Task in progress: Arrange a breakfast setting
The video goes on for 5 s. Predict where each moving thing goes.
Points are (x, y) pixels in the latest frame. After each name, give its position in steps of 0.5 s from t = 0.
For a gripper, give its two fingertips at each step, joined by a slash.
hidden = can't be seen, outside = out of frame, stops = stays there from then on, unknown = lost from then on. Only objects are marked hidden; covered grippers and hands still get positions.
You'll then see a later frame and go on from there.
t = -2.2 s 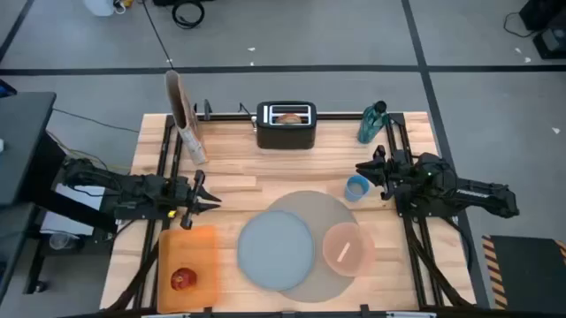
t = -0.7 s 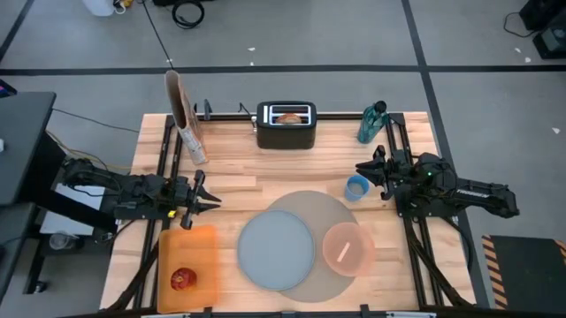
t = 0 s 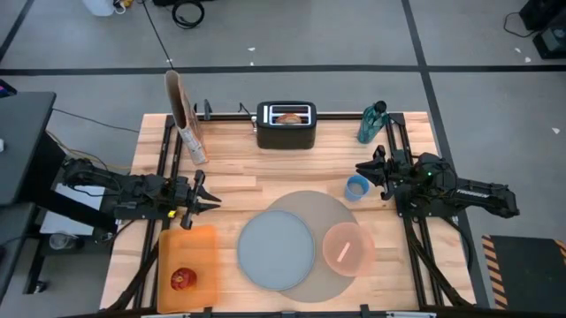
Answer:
robot's left gripper: (221, 202)/(220, 206) (221, 202)/(220, 206) (218, 197)/(217, 201) (220, 198)/(218, 202) (216, 176)/(217, 180) (212, 162)/(215, 166) (192, 166)/(199, 169) (190, 153)/(206, 156) (186, 165)/(201, 167) (190, 160)/(205, 161) (192, 155)/(208, 157)
robot's right gripper: (356, 169)/(355, 166) (356, 169)/(355, 166) (356, 169)/(355, 166) (357, 167)/(357, 163) (366, 155)/(365, 151) (352, 152)/(353, 147) (343, 155)/(345, 148) (340, 161)/(342, 154) (338, 164)/(339, 157) (332, 166)/(333, 159) (332, 166)/(333, 159)

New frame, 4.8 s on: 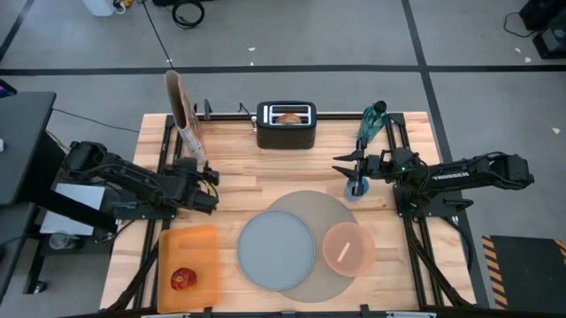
robot's left gripper: (193, 158)/(208, 161) (191, 150)/(207, 151) (191, 155)/(206, 156) (189, 162)/(205, 164) (188, 162)/(205, 163) (195, 161)/(211, 162) (188, 163)/(205, 162) (193, 158)/(210, 158) (191, 157)/(208, 158) (187, 147)/(205, 148) (183, 140)/(200, 138)

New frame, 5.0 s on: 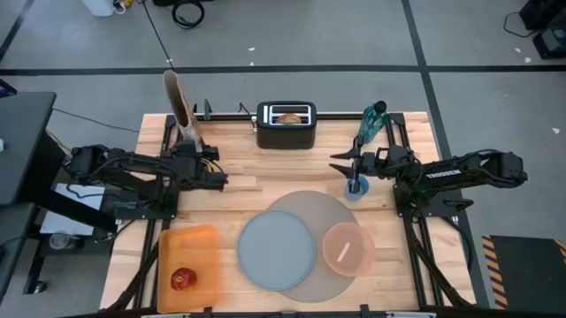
orange cereal box: (186, 120) (185, 121) (182, 120) (183, 121) (183, 121) (183, 121) (183, 121) (189, 120) (212, 119) (232, 117) (255, 139)
robot's left gripper: (183, 140)/(200, 138) (183, 144)/(200, 142) (176, 150)/(193, 148) (184, 150)/(201, 152) (184, 149)/(200, 150) (184, 149)/(199, 149) (188, 149)/(196, 150) (191, 150)/(199, 150) (209, 148)/(216, 150) (216, 145)/(223, 149) (224, 164)/(228, 171)
robot's right gripper: (329, 164)/(330, 157) (329, 166)/(330, 159) (329, 169)/(329, 161) (329, 168)/(329, 161) (329, 186)/(327, 179) (325, 200)/(324, 193) (323, 200)/(322, 193) (323, 197)/(322, 190) (323, 194)/(323, 187) (324, 203)/(324, 196) (326, 201)/(326, 194)

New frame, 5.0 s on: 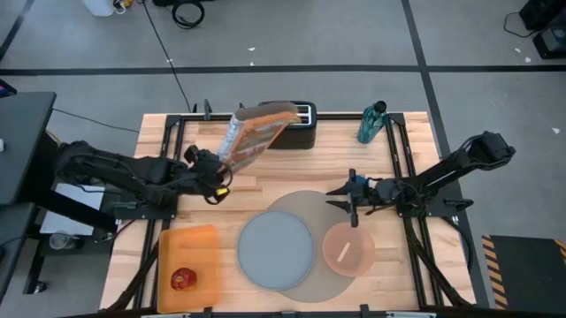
orange cereal box: (255, 139) (272, 174) (284, 189) (295, 199) (305, 212) (306, 217) (306, 221) (305, 217) stops
robot's left gripper: (224, 164)/(228, 171) (237, 192)/(238, 200) (240, 197)/(240, 206) (249, 201)/(248, 210) (257, 209)/(255, 218) (263, 218)/(262, 227) (265, 214)/(263, 223) (266, 209)/(265, 218) stops
robot's right gripper: (326, 201)/(326, 194) (328, 198)/(328, 191) (339, 192)/(341, 185) (354, 198)/(354, 191) (357, 196)/(358, 189) (360, 196)/(360, 189) (355, 218)/(354, 210) (350, 227)/(350, 217) (350, 227)/(349, 213) (353, 220)/(355, 199) (348, 220)/(350, 201)

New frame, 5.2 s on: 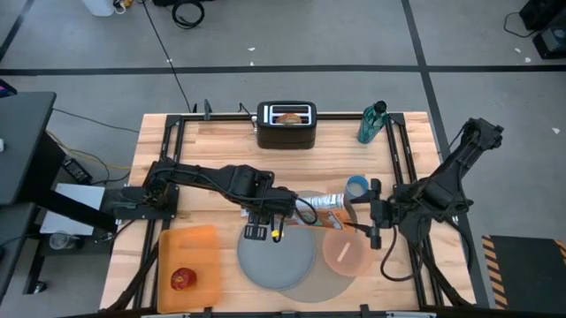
robot's left gripper: (267, 205)/(266, 214) (267, 204)/(266, 213) (269, 202)/(268, 212) (275, 197)/(273, 211) (266, 194)/(265, 209) (243, 201)/(244, 214) (247, 201)/(250, 221) (259, 209)/(259, 229) (265, 208)/(264, 228) (265, 209)/(264, 224) (261, 200)/(260, 215)
robot's right gripper: (344, 223)/(344, 204) (333, 217)/(334, 206) (335, 218)/(335, 218) (340, 219)/(340, 219) (341, 220)/(341, 220) (340, 219)/(340, 219) (339, 219)/(339, 219) (339, 220)/(339, 220) (339, 220)/(339, 220) (338, 225)/(338, 224) (339, 229)/(339, 229)

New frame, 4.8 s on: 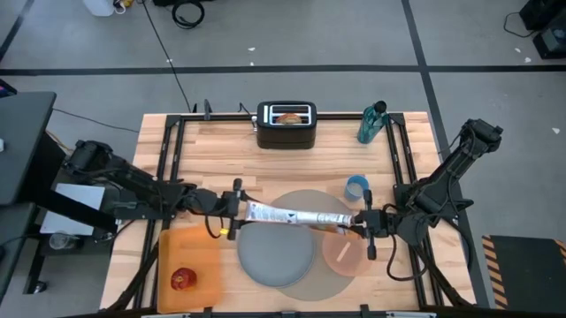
orange cereal box: (301, 218) (309, 222) (312, 222) (315, 223) (318, 224) (322, 226) stops
robot's left gripper: (263, 203)/(261, 218) (264, 199)/(263, 215) (265, 196)/(263, 212) (269, 195)/(266, 211) (272, 201)/(269, 216) (274, 201)/(271, 217) (277, 204)/(274, 219) (280, 202)/(277, 218) stops
robot's right gripper: (338, 227)/(338, 226) (343, 237)/(343, 236) (346, 244)/(345, 236) (349, 248)/(347, 237) (352, 247)/(350, 237) (357, 249)/(355, 239) (358, 247)/(356, 237) (360, 251)/(357, 240) (361, 248)/(359, 238) (363, 250)/(361, 239) (361, 243)/(360, 233)

